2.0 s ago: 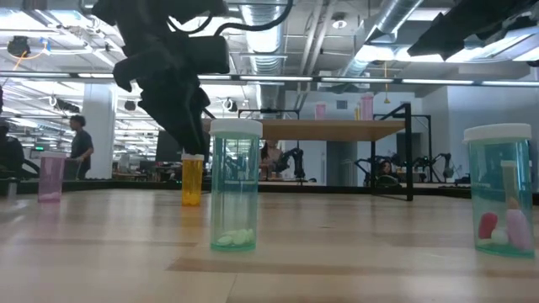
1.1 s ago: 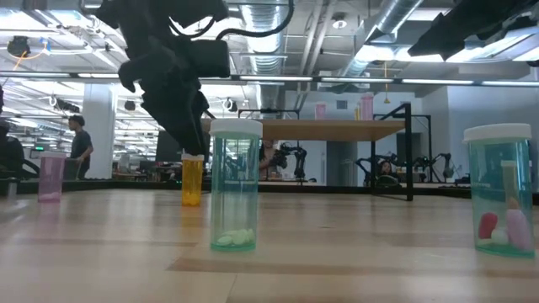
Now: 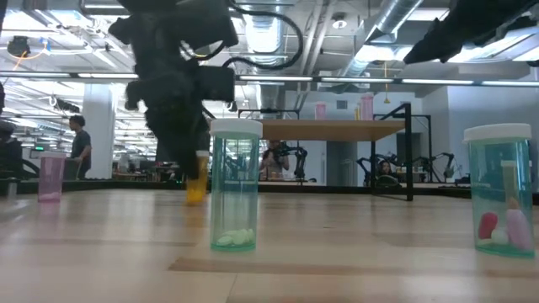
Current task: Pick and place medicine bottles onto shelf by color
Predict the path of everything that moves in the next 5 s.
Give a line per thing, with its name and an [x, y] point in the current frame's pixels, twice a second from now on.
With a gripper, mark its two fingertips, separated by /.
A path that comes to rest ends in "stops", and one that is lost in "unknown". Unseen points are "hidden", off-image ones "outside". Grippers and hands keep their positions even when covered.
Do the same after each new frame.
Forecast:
slim orange pill bottle: [197, 178] [255, 121] [305, 79] [319, 96] [319, 107] stops
robot's left gripper: [198, 177]/[196, 176] [271, 89]/[272, 87] [306, 76]/[308, 73] [315, 102]/[317, 101] [318, 113]/[321, 112] [321, 112]/[325, 110] [303, 88]/[307, 86] [265, 61]/[264, 52] [231, 75]/[226, 61] [221, 110]/[204, 90] [271, 94]/[255, 78]
robot's right gripper: [413, 52]/[405, 61] [413, 51]/[405, 61] [412, 50]/[404, 58] [413, 51]/[405, 60] [412, 51]/[405, 59] [413, 52]/[405, 60] [413, 53]/[405, 61] [418, 61]/[411, 70] [423, 64]/[415, 73] [427, 57]/[417, 68] outside/[452, 25]

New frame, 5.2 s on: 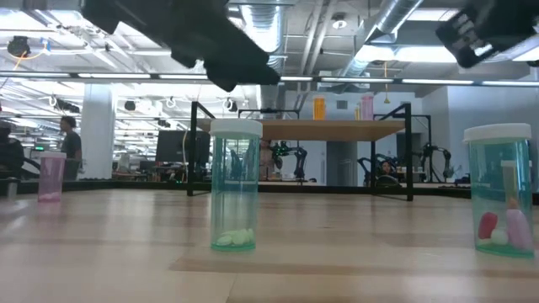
teal bottle with colorful pills: [501, 190] [501, 190] [501, 190] [501, 190] [476, 173] [413, 47] [348, 23] [341, 76] [341, 102] [342, 107] [342, 108]
robot's right gripper: [529, 5]/[476, 40] [508, 90]/[453, 113] [537, 140]/[443, 163] [530, 134]/[444, 156] [468, 141]/[437, 150] [419, 20]/[398, 35] [353, 7]/[352, 12] [340, 62]/[341, 64] [337, 95]/[339, 96] [337, 94]/[339, 96] [342, 89]/[344, 91]

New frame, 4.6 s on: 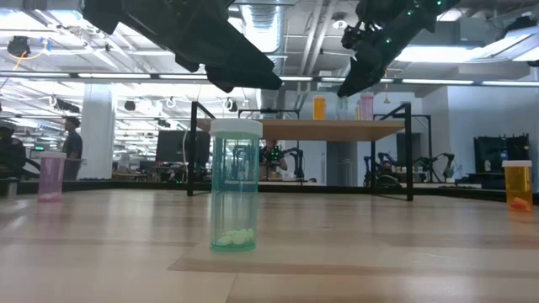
small orange pill bottle: [518, 186] [518, 186] [518, 186] [518, 186] [518, 186] [517, 188] [514, 196] [512, 200] [501, 200] [488, 199] [487, 199]
robot's right gripper: [338, 94]/[340, 96] [346, 78]/[348, 81] [419, 40]/[416, 50] [500, 105]/[492, 114] [503, 146]/[495, 152] [506, 148]/[496, 154] [514, 173]/[502, 173] [533, 182]/[512, 180] outside/[523, 207] [491, 184]/[474, 176] [495, 190]/[473, 184]

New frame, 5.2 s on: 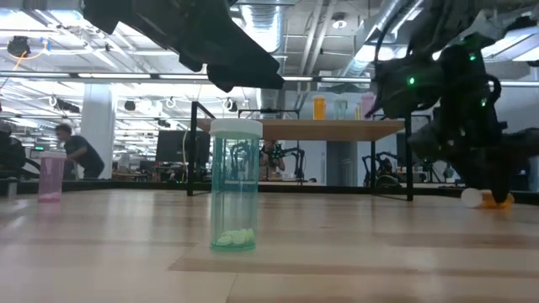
small orange pill bottle: [487, 199] [475, 180] [414, 85] [351, 9] [330, 19] [323, 23] [323, 23] [323, 23] [323, 23] [314, 23] [302, 29]
robot's left gripper: [282, 83]/[276, 70] [281, 84]/[275, 72] [288, 73]/[284, 59] [311, 29]/[315, 10] [326, 6]/outside [324, 16]/outside [325, 15]/outside [326, 11]/outside [326, 11]/[329, 1] [326, 12]/[329, 2] [298, 22]/[303, 17]
robot's right gripper: [500, 200]/[478, 194] [490, 196]/[479, 193] [397, 88]/[389, 93] outside [327, 26]/[321, 35] [322, 20]/[316, 29] [322, 20]/[316, 29] [322, 21]/[316, 30] [322, 20]/[316, 30] [333, 26]/[323, 41] [370, 32]/[361, 48]

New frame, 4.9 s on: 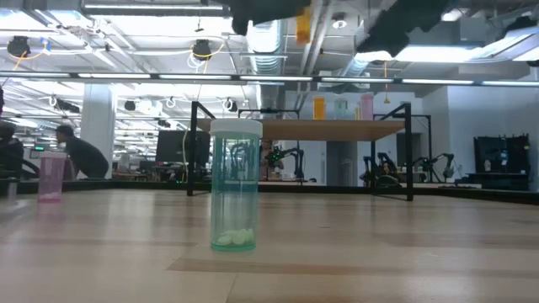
small orange pill bottle: [303, 23] [297, 54] [290, 85] [285, 110] stops
robot's left gripper: [304, 12]/[308, 6] [278, 60]/[283, 56] [291, 88]/[297, 85] [286, 111]/[292, 108] [285, 115]/[293, 112] [274, 103]/[287, 99] [278, 45]/[289, 35] [313, 25]/[309, 5] [218, 85]/[202, 65] [55, 67]/outside [27, 110]/outside
robot's right gripper: [369, 34]/[359, 50] [372, 30]/[362, 46] [373, 33]/[363, 48] [373, 35]/[363, 49] [373, 35]/[363, 49] [374, 36]/[364, 50] [387, 33]/[376, 48] outside outside outside outside

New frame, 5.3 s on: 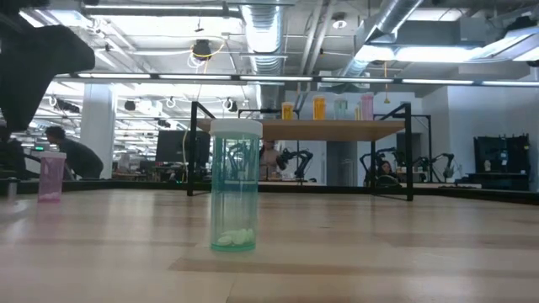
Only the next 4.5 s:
wide orange pill bottle: hidden hidden hidden hidden [222, 71] [277, 60] [279, 73] [280, 100] [285, 104] [286, 104]
robot's left gripper: [16, 127]/outside outside outside [63, 96]/outside [244, 59]/[238, 52] [270, 57]/[271, 50] [280, 66]/[281, 60] [279, 100]/[280, 95] [283, 100]/[285, 94] [283, 101]/[286, 94]
robot's right gripper: outside outside outside outside outside outside outside outside/[391, 10] outside/[389, 15] outside/[389, 15]

